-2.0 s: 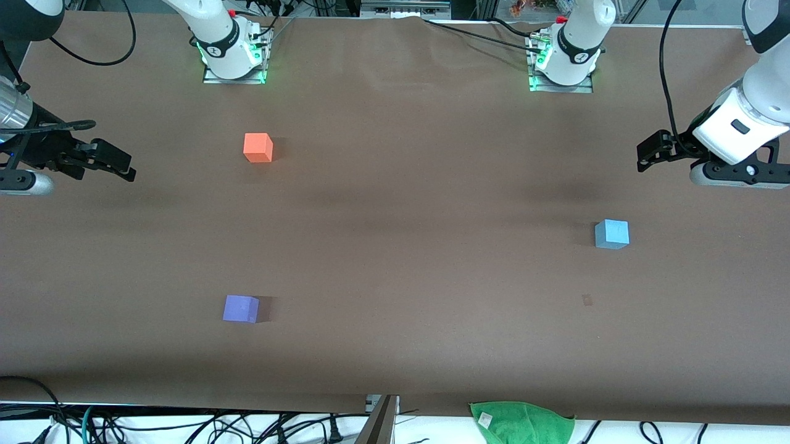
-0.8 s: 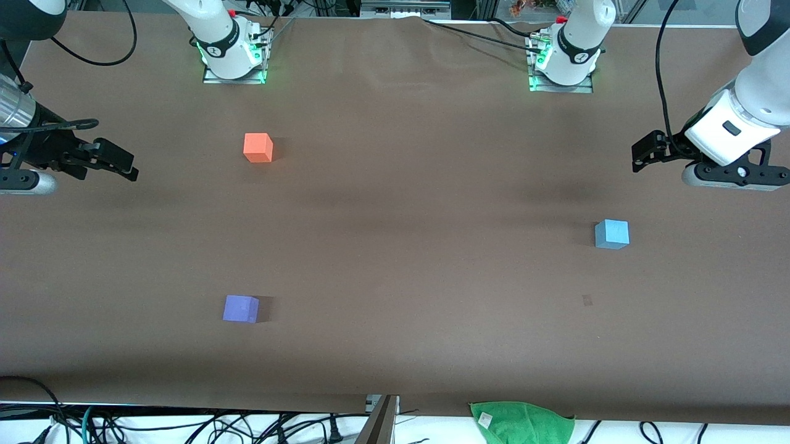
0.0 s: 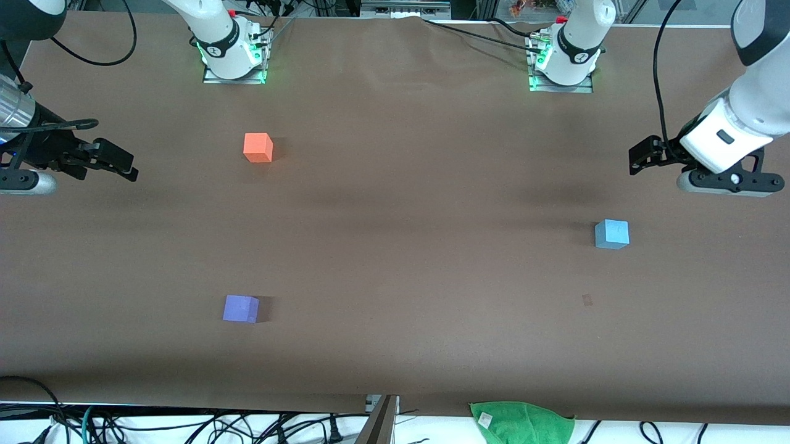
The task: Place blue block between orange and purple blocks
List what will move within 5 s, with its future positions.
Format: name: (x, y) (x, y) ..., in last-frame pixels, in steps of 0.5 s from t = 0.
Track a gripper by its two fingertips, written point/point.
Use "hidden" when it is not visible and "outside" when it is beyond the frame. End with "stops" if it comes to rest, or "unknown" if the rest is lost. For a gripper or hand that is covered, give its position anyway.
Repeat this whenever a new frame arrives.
blue block: (612, 234) (612, 234) (612, 234) (612, 234) (612, 234) hidden hidden hidden hidden hidden (416, 216)
robot's left gripper: (632, 170)/(680, 173) (615, 184)/(657, 186) (601, 238)/(635, 240) (600, 233)/(633, 237) (597, 233)/(617, 235) (588, 228)/(609, 232) (492, 207)/(514, 211) (407, 208)/(427, 211) (401, 215)/(431, 219) (447, 193)/(487, 193) (570, 199)/(618, 197)
robot's right gripper: (87, 175)/(133, 177) (85, 176)/(131, 177) (83, 177)/(129, 179) (82, 178)/(129, 180) (81, 179)/(128, 181) (76, 185)/(122, 187) (86, 194)/(130, 197) (95, 210)/(137, 212) (108, 212)/(150, 213) (142, 206)/(184, 206) (258, 211)/(297, 214)

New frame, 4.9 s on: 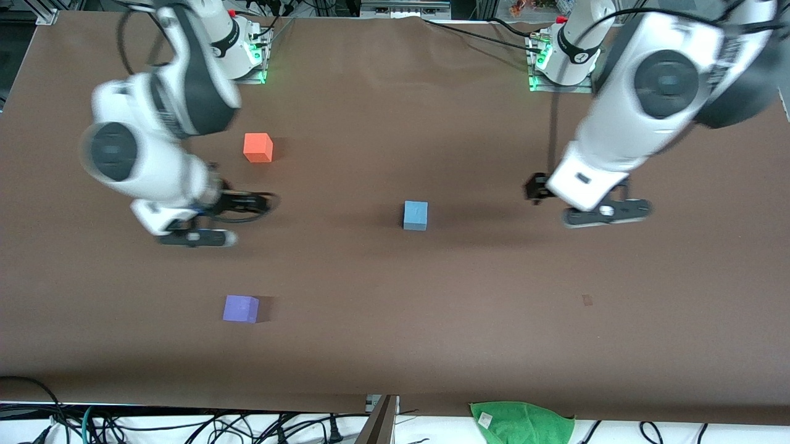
blue block: (416, 216) (416, 216) (416, 216) (416, 216) (416, 216) (369, 236) (274, 238) (251, 220) (256, 216) stops
robot's left gripper: (537, 199)/(583, 194) (626, 184)/(677, 188) (644, 159)/(692, 165) (642, 157)/(690, 162) stops
robot's right gripper: (222, 209)/(261, 211) (342, 210)/(376, 217) (392, 213)/(425, 219) (403, 218)/(435, 220) (406, 222)/(426, 224) (372, 240)/(392, 242) (264, 241)/(285, 242) (240, 221)/(260, 222) (243, 218)/(265, 218) (240, 218)/(271, 219) (210, 193)/(248, 192)

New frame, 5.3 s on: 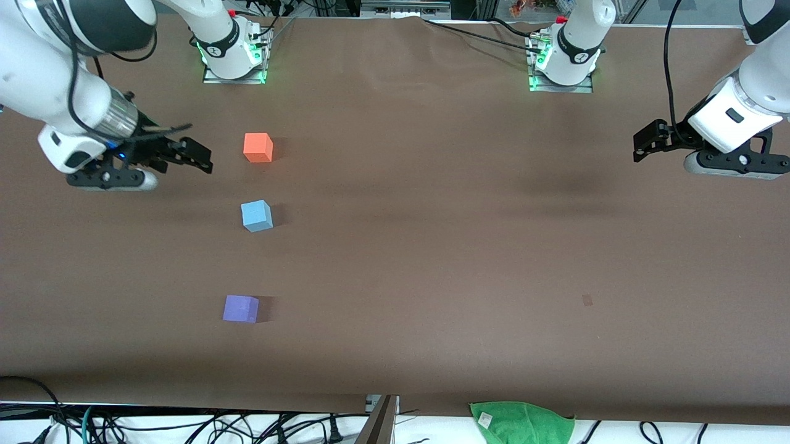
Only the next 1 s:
robot's right gripper: (167, 170)/(209, 170) (108, 143)/(154, 142) (112, 140)/(158, 136)

